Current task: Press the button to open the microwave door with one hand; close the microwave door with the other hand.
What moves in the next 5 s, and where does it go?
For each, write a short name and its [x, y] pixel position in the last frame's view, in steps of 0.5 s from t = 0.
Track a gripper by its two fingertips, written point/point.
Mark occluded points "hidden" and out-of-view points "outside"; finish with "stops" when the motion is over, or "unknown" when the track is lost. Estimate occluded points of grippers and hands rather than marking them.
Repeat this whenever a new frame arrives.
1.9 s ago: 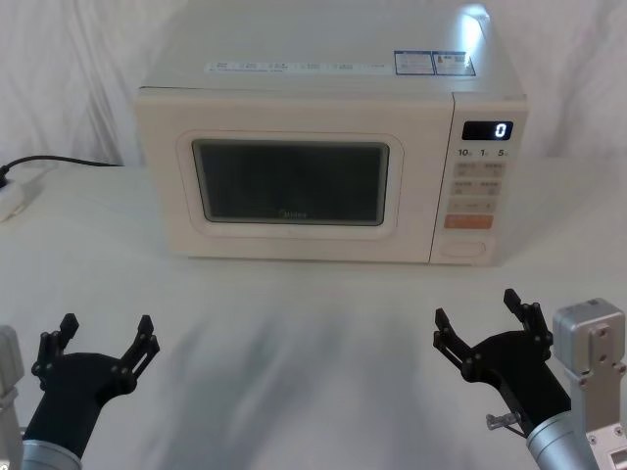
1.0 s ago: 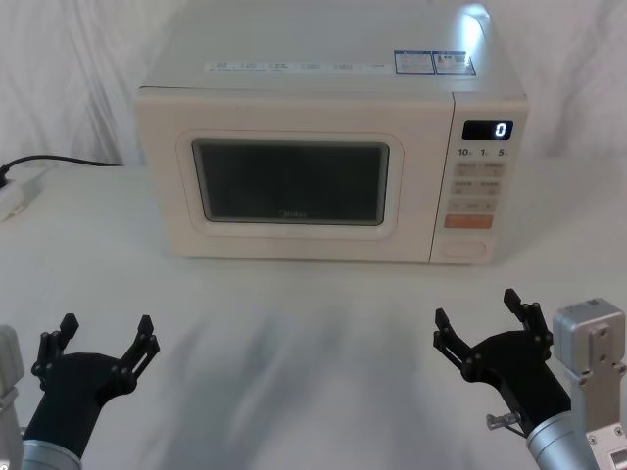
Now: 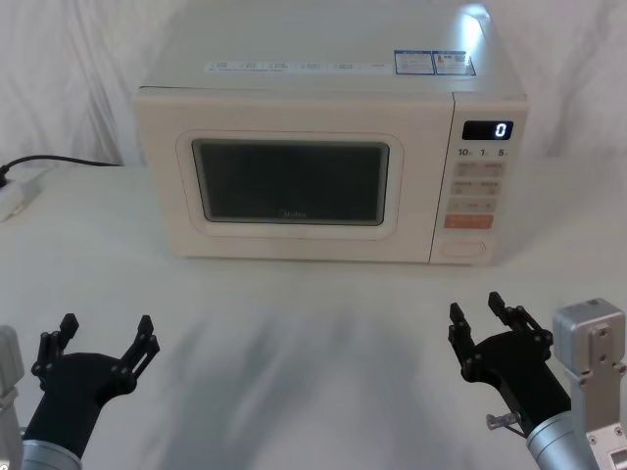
right gripper: [455, 306]/[494, 296] [471, 305]/[482, 303] [472, 292]/[482, 290] [473, 280]/[481, 278] [473, 267]/[481, 265] [468, 265]/[475, 263] [464, 262]/[471, 260] [462, 257]/[469, 255] [460, 253]/[467, 251] [464, 248]/[471, 247] [465, 246]/[473, 244]

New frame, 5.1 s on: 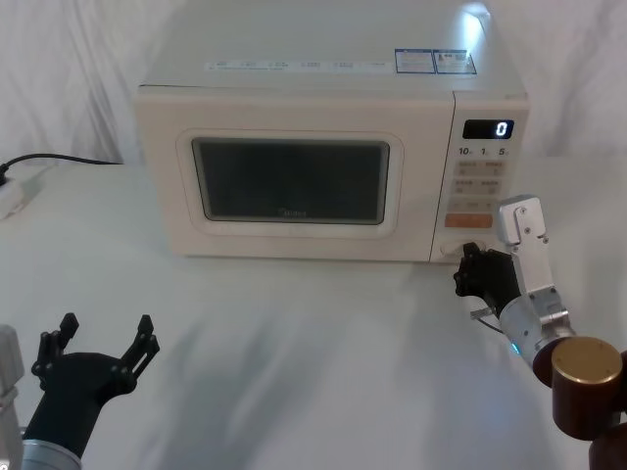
cream microwave door with window: [296, 175] [293, 175] [290, 175] [267, 208] [244, 241] [220, 267] [206, 276] stops
right gripper: [465, 246]/[473, 244] [460, 242]/[468, 240] [457, 241]/[464, 239] [455, 241]/[463, 239] [454, 241]/[462, 240] [456, 244]/[463, 243] [469, 254]/[477, 252] [507, 264]/[518, 262] [531, 268]/[565, 261] [527, 273]/[584, 262] [524, 275]/[591, 263]

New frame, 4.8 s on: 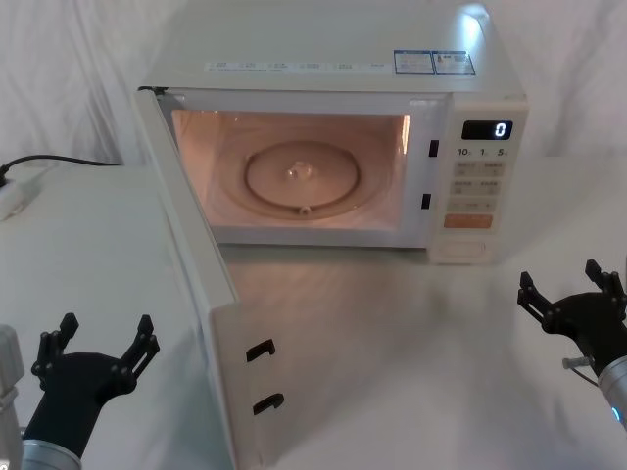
left gripper: [71, 317]/[146, 318] [71, 317]/[146, 318] [71, 317]/[146, 318] [71, 317]/[146, 318] [71, 317]/[146, 318] [71, 317]/[146, 318] [84, 316]/[133, 317] [98, 318]/[115, 319] [102, 319]/[111, 319] [94, 315]/[102, 316] [69, 302]/[78, 307]

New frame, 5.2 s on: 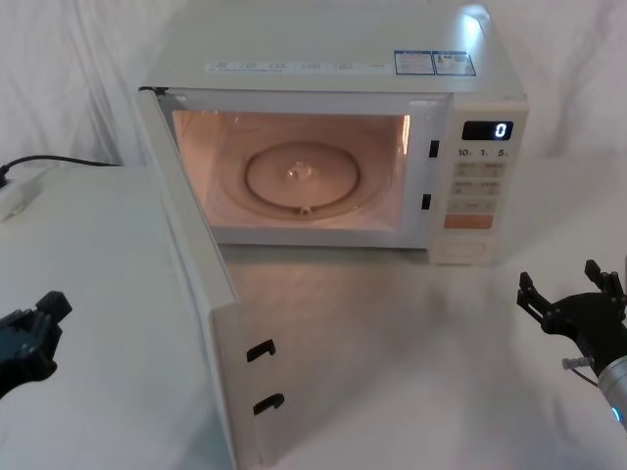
cream microwave door with window: [206, 276] [206, 276] [207, 275] [225, 265] [247, 248] [268, 232] [285, 216] [292, 202] [294, 192] [296, 187] [296, 180]
left gripper: [56, 295]/[65, 303] [113, 272]/[121, 281] [158, 252]/[166, 261] [192, 222]/[201, 231] [221, 197]/[229, 204] [249, 179]/[255, 185] [271, 161]/[277, 167] [275, 145]/[281, 150] [290, 139]/[297, 143] [296, 131]/[303, 135] [298, 121]/[304, 125]

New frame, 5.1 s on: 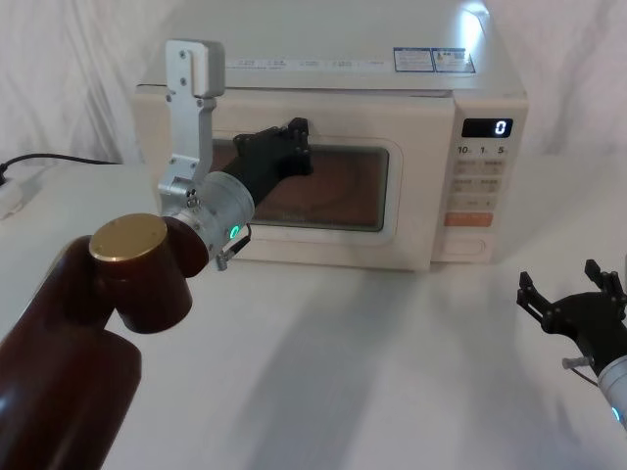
left gripper: [298, 119]/[305, 122] [301, 116]/[308, 119] [301, 116]/[308, 118] [290, 124]/[298, 127] [264, 144]/[272, 147] [237, 164]/[246, 167] [191, 203]/[201, 205] [140, 246]/[151, 247] [96, 281]/[119, 282] [66, 298]/[118, 299] [54, 300]/[123, 302]

